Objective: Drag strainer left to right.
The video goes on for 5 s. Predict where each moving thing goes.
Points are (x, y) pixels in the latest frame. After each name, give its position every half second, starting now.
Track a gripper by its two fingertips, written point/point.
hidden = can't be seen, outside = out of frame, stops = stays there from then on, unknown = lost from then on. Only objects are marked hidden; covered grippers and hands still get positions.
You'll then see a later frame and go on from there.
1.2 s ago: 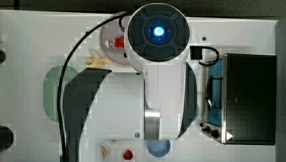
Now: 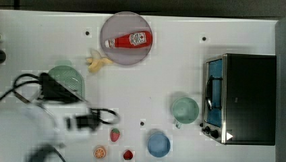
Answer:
green oval strainer: (64, 94) (64, 94) (64, 94) (64, 94) (67, 94) (82, 94) (100, 94) (119, 93) (135, 94) (150, 97) (160, 99)
gripper: (94, 114)/(69, 95) (63, 118)/(47, 99) (70, 106)/(65, 86) (76, 108)/(74, 89) (82, 106)/(81, 88) (92, 101)/(93, 84) (109, 107)/(111, 89) (130, 104)/(132, 86) (148, 104)/(149, 86) (160, 107)/(162, 90) (169, 110)/(170, 92)

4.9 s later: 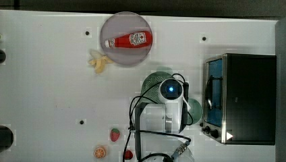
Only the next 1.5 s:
gripper: (169, 111)/(170, 93) (170, 107)/(166, 88) (167, 107)/(155, 83) (168, 116)/(145, 91)

